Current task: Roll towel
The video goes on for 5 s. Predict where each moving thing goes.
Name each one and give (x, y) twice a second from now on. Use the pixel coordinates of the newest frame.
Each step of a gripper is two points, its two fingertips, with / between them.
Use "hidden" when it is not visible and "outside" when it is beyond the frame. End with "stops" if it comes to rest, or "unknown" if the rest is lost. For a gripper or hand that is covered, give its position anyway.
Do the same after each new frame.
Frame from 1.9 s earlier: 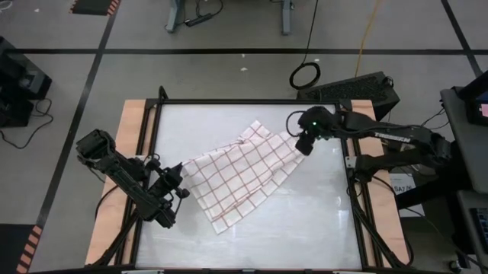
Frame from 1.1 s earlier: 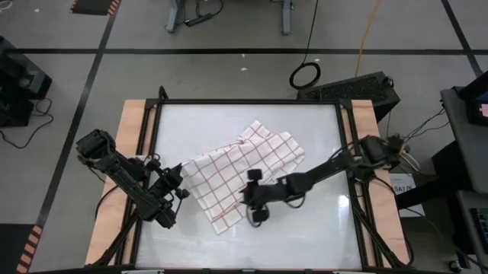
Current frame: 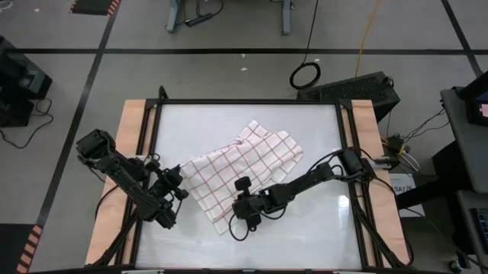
robot's left gripper: (179, 165)/(179, 165) (175, 166)/(175, 166) (171, 166)/(173, 169) (172, 177)/(177, 187) (187, 208)/(190, 221) (197, 219)/(199, 232) (201, 212)/(203, 225) (202, 212)/(204, 224) (202, 218)/(203, 231) (218, 225)/(219, 239) (223, 225)/(225, 239)
robot's right gripper: (235, 202)/(235, 201) (234, 203)/(234, 203) (234, 210)/(234, 210) (234, 212)/(234, 211) (234, 211)/(234, 211) (235, 214)/(235, 214) (241, 221)/(239, 214) (230, 233)/(228, 227) (228, 235)/(224, 228) (237, 231)/(236, 226) (238, 221)/(238, 221)

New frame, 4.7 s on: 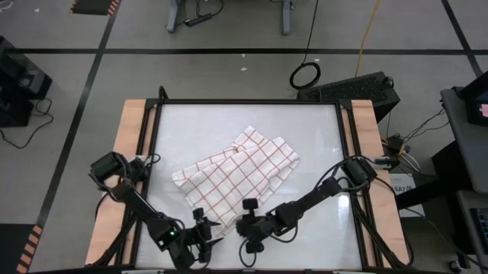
robot's left gripper: (221, 225)/(223, 239) (223, 223)/(226, 237) (221, 226)/(223, 239) (219, 231)/(220, 237) (218, 236)/(218, 236) (213, 242)/(213, 242) (216, 242)/(216, 242) (216, 244)/(216, 244) (213, 250)/(213, 250) (208, 241)/(209, 253) (181, 189)/(185, 197)
robot's right gripper: (236, 226)/(236, 225) (237, 220)/(237, 220) (237, 221)/(237, 221) (236, 222)/(236, 222) (236, 222)/(236, 222) (236, 221)/(236, 221) (239, 226)/(239, 225) (239, 230)/(239, 229) (237, 226)/(237, 225) (239, 226)/(239, 226) (258, 231)/(258, 231)

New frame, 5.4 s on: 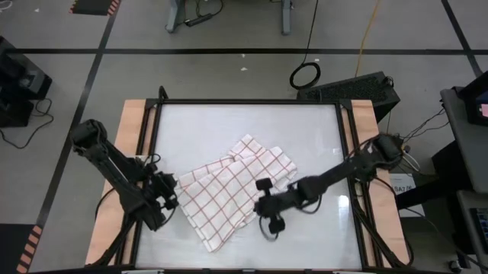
white towel with red checks: (230, 190) (230, 190) (230, 189) (229, 189) (229, 189) (229, 189) (237, 190) (243, 190) (243, 187) stops
robot's left gripper: (173, 174)/(177, 180) (169, 188)/(171, 197) (170, 181)/(171, 188) (165, 176)/(165, 177) (160, 175)/(162, 179) (179, 181)/(182, 186) (194, 161)/(196, 164) (222, 156)/(223, 159) (223, 164)/(224, 167) (226, 168)/(227, 169) (217, 162)/(217, 162)
robot's right gripper: (254, 210)/(254, 210) (231, 202)/(231, 202) (215, 216)/(215, 216) (219, 217)/(219, 217) (220, 218)/(220, 218) (227, 224)/(227, 224) (244, 224)/(244, 224) (266, 209)/(266, 209) (254, 205)/(254, 205) (249, 204)/(249, 204) (255, 203)/(255, 203)

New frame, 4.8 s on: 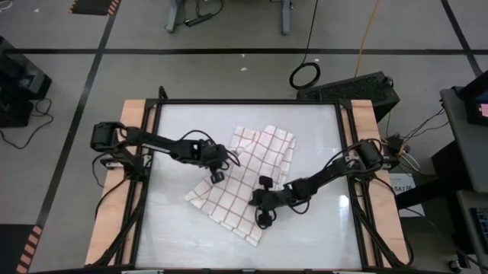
robot's left gripper: (222, 163)/(222, 163) (215, 166)/(215, 167) (228, 164)/(227, 171) (231, 154)/(231, 158) (229, 154)/(229, 155) (223, 151)/(223, 151) (218, 157)/(218, 157) (220, 163)/(220, 163) (219, 161)/(219, 161) (212, 157)/(212, 157) (215, 149)/(216, 158)
robot's right gripper: (253, 203)/(253, 203) (258, 203)/(258, 203) (264, 204)/(264, 204) (267, 208)/(267, 208) (268, 207)/(268, 207) (269, 208)/(269, 208) (275, 205)/(275, 198) (273, 159)/(275, 151) (270, 154)/(270, 154) (276, 155)/(276, 155) (276, 153)/(276, 153)

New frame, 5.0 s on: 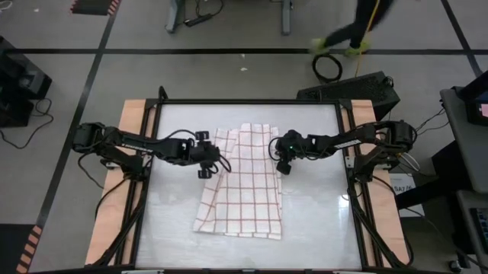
robot's left gripper: (215, 149)/(216, 158) (227, 157)/(226, 162) (225, 153)/(225, 153) (221, 155)/(221, 158) (216, 158)/(216, 158) (210, 155)/(210, 156) (200, 153)/(200, 153) (197, 151)/(197, 152) (209, 137)/(210, 142) (215, 123)/(216, 129) (213, 126)/(213, 131)
robot's right gripper: (276, 153)/(276, 153) (275, 153)/(275, 153) (275, 153)/(275, 153) (271, 159)/(271, 159) (274, 160)/(274, 160) stops

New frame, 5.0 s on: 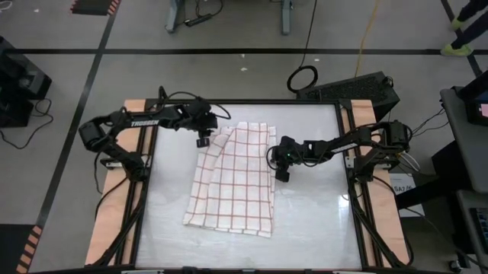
white towel with red checks: (233, 180) (233, 180) (233, 180) (233, 179) (234, 176) (235, 174) stops
robot's left gripper: (213, 126)/(213, 131) (212, 123)/(212, 132) (215, 126)/(214, 132) (214, 122)/(214, 122) (207, 111)/(207, 111) (204, 110)/(204, 110) (215, 127)/(215, 129) (208, 139)/(209, 142) stops
robot's right gripper: (274, 163)/(274, 163) (274, 163)/(274, 163) (274, 163)/(274, 163) (274, 163)/(274, 163) (274, 164)/(274, 164) (275, 163)/(275, 161) (280, 147)/(282, 138) (280, 128)/(283, 123) (277, 126)/(281, 123) (281, 128)/(282, 127) (283, 126)/(284, 125)

